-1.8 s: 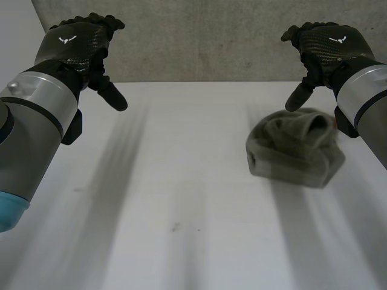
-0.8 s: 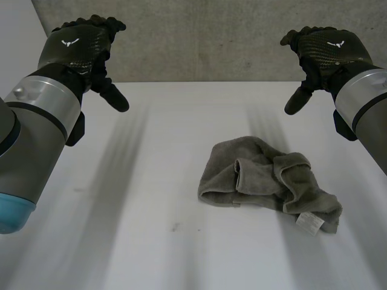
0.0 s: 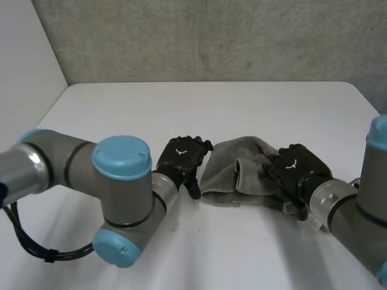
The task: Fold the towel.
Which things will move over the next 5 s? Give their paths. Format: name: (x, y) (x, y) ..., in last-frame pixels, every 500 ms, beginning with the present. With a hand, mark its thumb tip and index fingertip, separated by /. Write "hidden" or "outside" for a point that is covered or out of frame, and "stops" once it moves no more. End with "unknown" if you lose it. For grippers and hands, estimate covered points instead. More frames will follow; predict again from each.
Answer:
grey towel: (266, 180) (264, 178) (241, 144) (219, 143) (209, 86) (213, 92) (217, 147) (215, 180) stops
left robot hand: (197, 197)/(212, 149) (205, 192)/(216, 162) (162, 122)/(171, 101) (126, 109)/(134, 90) (107, 65)/(112, 47) (92, 45)/(99, 24) (98, 93)/(106, 73) (112, 147)/(119, 130) (108, 150)/(114, 132) stops
right robot hand: (302, 218)/(265, 169) (289, 203)/(265, 169) (330, 135)/(317, 110) (339, 113)/(330, 96) (330, 55)/(322, 45) (323, 33)/(315, 21) (309, 98)/(297, 72) (298, 178)/(279, 134) (283, 233)/(261, 188) (280, 243)/(259, 196) (280, 243)/(260, 199)

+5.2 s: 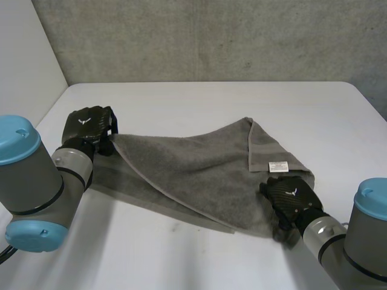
grey towel: (215, 180) (203, 170) (218, 118) (229, 162) (215, 41) (204, 157) (203, 155) (204, 152) (215, 152) (221, 139) (225, 176)
left robot hand: (109, 152)/(115, 135) (109, 152)/(115, 135) (76, 113)/(90, 88) (102, 121)/(114, 107) (91, 54)/(100, 35) (125, 187)/(135, 166) (126, 185)/(135, 164) (124, 191)/(133, 169) (120, 192)/(128, 171) (102, 166)/(113, 144) (88, 204)/(108, 174)
right robot hand: (284, 228)/(264, 193) (285, 202)/(270, 173) (379, 68)/(367, 36) (343, 81)/(328, 57) (331, 27)/(322, 5) (294, 185)/(281, 167) (299, 187)/(284, 164) (314, 180)/(301, 156) (337, 171)/(327, 147) (347, 165)/(333, 138) (369, 187)/(342, 160)

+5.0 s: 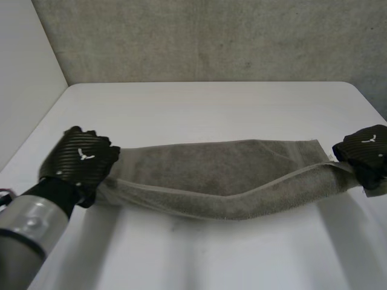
grey towel: (225, 176) (223, 172) (221, 172) (219, 172) (218, 172) (218, 171) (250, 174) (242, 177) (220, 179) (217, 180) (202, 183)
left robot hand: (88, 204)/(108, 174) (125, 165)/(137, 144) (123, 150)/(136, 121) (113, 141)/(128, 99) (112, 160)/(123, 104) (114, 172)/(121, 113) (114, 174)/(121, 115) (115, 175)/(121, 116) (120, 176)/(128, 116) (140, 174)/(150, 111) (135, 163)/(144, 98)
right robot hand: (369, 187)/(342, 160) (326, 155)/(310, 135) (328, 129)/(317, 98) (342, 104)/(335, 57) (338, 170)/(325, 120) (339, 184)/(329, 154) (368, 149)/(359, 125) (260, 177)/(244, 151) (213, 191)/(193, 153) (287, 195)/(269, 168) (235, 166)/(216, 136)

